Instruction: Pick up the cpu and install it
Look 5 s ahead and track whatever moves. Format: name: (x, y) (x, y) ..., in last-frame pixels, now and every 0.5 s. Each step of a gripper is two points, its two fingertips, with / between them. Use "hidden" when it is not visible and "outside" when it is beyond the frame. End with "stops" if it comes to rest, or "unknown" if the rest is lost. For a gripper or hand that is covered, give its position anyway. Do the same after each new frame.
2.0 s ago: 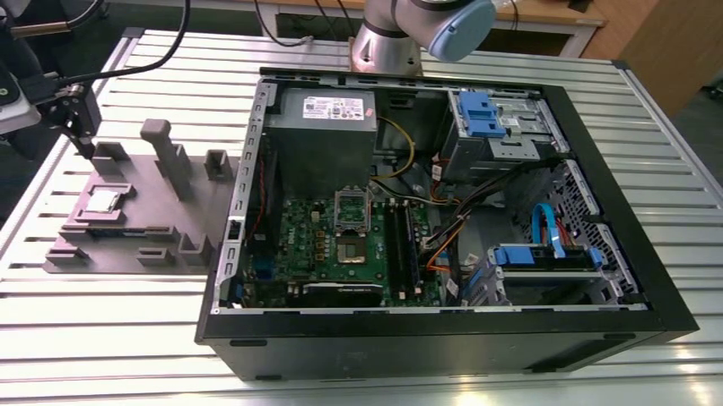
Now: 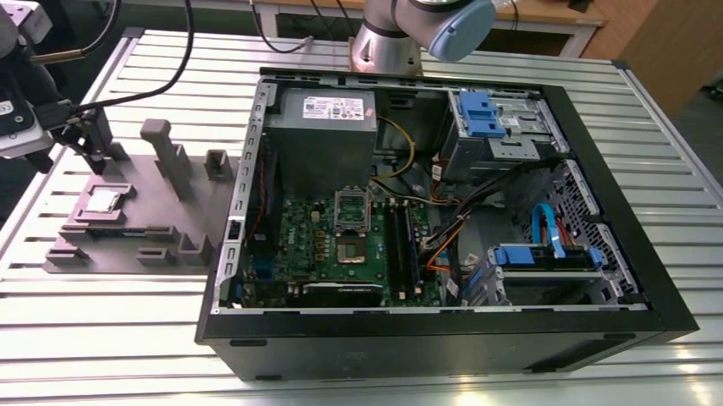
gripper: (103, 175)/(54, 175) (103, 175)/(55, 175) (104, 175)/(57, 175) (105, 175)/(57, 175) (105, 176)/(57, 175) (105, 176)/(58, 176) (108, 180)/(61, 179) (114, 184)/(68, 183) (116, 189)/(71, 189) stops

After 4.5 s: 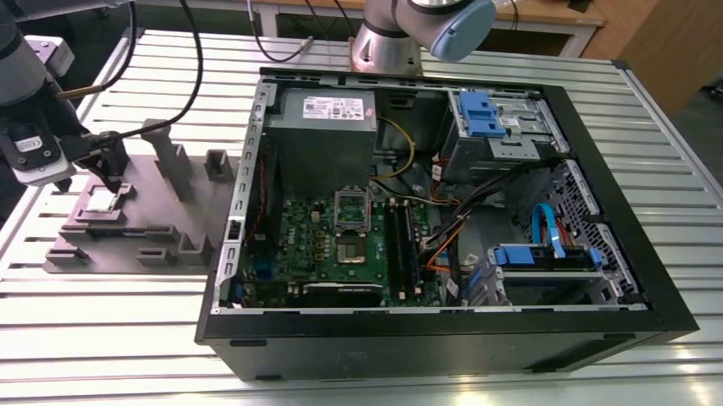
gripper: (119, 194)/(74, 193) (119, 194)/(74, 193) (119, 194)/(74, 193) (120, 195)/(75, 194) (122, 199)/(79, 198) (125, 203)/(82, 201) (127, 205)/(85, 203) (128, 207)/(87, 204) (127, 208)/(89, 206) stops

